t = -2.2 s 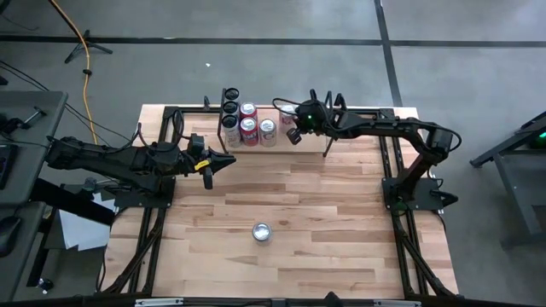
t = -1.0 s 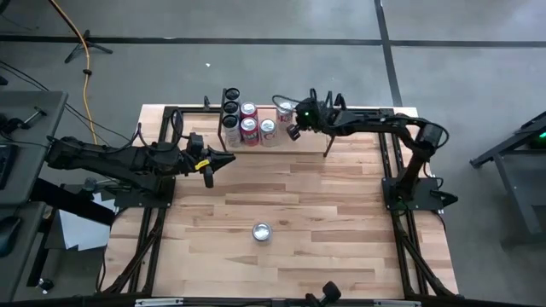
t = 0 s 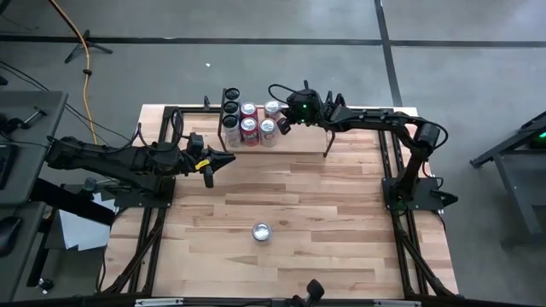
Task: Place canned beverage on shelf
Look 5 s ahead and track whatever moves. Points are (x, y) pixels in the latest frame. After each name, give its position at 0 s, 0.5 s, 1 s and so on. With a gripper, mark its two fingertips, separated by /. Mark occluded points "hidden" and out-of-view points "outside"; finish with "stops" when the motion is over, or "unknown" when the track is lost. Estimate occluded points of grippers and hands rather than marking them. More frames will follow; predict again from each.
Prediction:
robot's left gripper: (234, 156)/(234, 156) (234, 156)/(234, 157) (234, 156)/(234, 156) (234, 157)/(234, 157) (234, 157)/(234, 157) (234, 157)/(234, 157) (235, 167)/(235, 167) (222, 178)/(222, 178) (225, 166)/(225, 166) (228, 174)/(228, 174) (228, 173)/(228, 173)
robot's right gripper: (281, 111)/(281, 111) (279, 111)/(279, 111) (282, 100)/(282, 100) (278, 112)/(278, 112) (275, 113)/(275, 113) (282, 109)/(282, 109) (283, 113)/(283, 113) (284, 162)/(284, 162) (284, 174)/(284, 174) (307, 185)/(307, 185) (298, 195)/(298, 195)

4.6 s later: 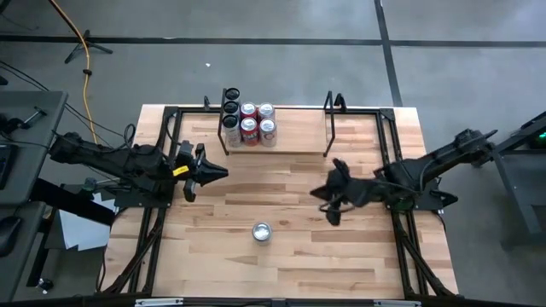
robot's left gripper: (228, 172)/(228, 173) (228, 173)/(228, 173) (228, 175)/(228, 175) (228, 173)/(228, 175) (227, 168)/(227, 177) (219, 162)/(217, 177) stops
robot's right gripper: (310, 192)/(310, 192) (296, 191)/(296, 191) (295, 183)/(295, 183) (295, 184)/(295, 184) (295, 184)/(295, 184) (295, 185)/(295, 184) (293, 183)/(299, 168) (293, 186)/(298, 168) (275, 203)/(278, 180) (254, 231)/(255, 205) (249, 239)/(252, 214)

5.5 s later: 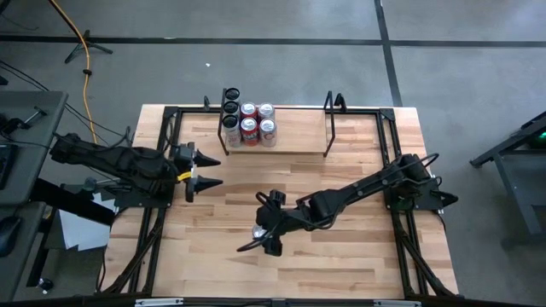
robot's left gripper: (221, 164)/(221, 180) (225, 166)/(228, 181) (228, 169)/(231, 183) (228, 169)/(231, 183) (228, 169)/(231, 183) (228, 169)/(231, 183) (228, 172)/(230, 185) (223, 175)/(221, 187) (223, 174)/(221, 187) (220, 188)/(216, 201) (223, 176)/(222, 190)
robot's right gripper: (254, 238)/(257, 214) (256, 242)/(258, 218) (257, 243)/(260, 220) (257, 243)/(260, 220) (257, 241)/(260, 221) (257, 240)/(260, 222) (261, 239)/(263, 221) (275, 212)/(279, 193) (294, 212)/(299, 194) (309, 198)/(319, 182) (315, 193)/(327, 181)

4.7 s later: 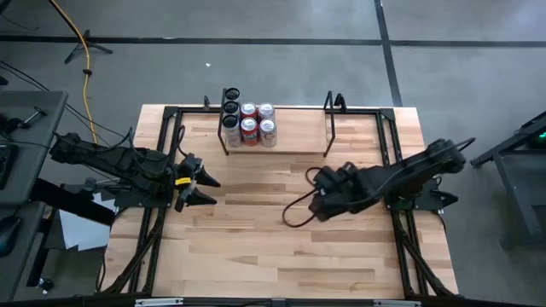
silver Diet Coke can: hidden (315, 188) (302, 169) (295, 143) (294, 132) (293, 130) stops
robot's left gripper: (220, 187)/(216, 201) (226, 167)/(227, 180) (231, 147)/(236, 158) (234, 137)/(237, 151) (231, 126)/(234, 139) stops
robot's right gripper: (315, 195)/(327, 181) (313, 193)/(322, 180) (295, 179)/(299, 164) (288, 139)/(297, 126) (287, 130)/(297, 117) (284, 129)/(293, 119) (283, 131)/(292, 119) (285, 134)/(295, 122) (285, 133)/(295, 122) (288, 139)/(298, 125) (302, 132)/(311, 115)

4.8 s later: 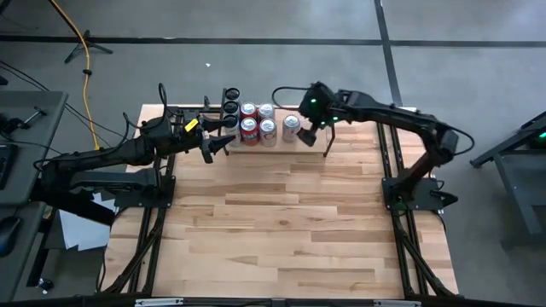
robot's right gripper: (296, 134)/(305, 118) (301, 139)/(308, 123) (303, 134)/(301, 125) (289, 141)/(304, 135) (276, 143)/(294, 145) (283, 131)/(301, 137) (283, 127)/(301, 132) (286, 125)/(300, 129) (285, 130)/(299, 129) (289, 129)/(303, 126) (288, 134)/(300, 131)

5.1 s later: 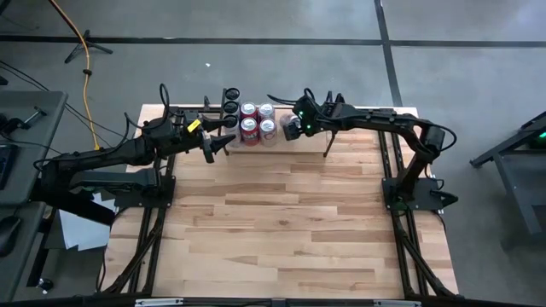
robot's left gripper: (229, 122)/(234, 134) (229, 122)/(234, 134) (229, 122)/(234, 134) (230, 122)/(236, 131) (243, 89)/(252, 96) (257, 84)/(257, 84) (233, 68)/(233, 68) (217, 90)/(217, 90) (210, 88)/(210, 88) stops
robot's right gripper: (289, 133)/(301, 130) (291, 134)/(302, 132) (294, 136)/(303, 133) (294, 136)/(303, 133) (294, 136)/(303, 134) (293, 135)/(302, 133) (288, 113)/(297, 112) (284, 111)/(293, 111) (282, 111)/(295, 107) (284, 109)/(301, 107) (283, 124)/(299, 122)

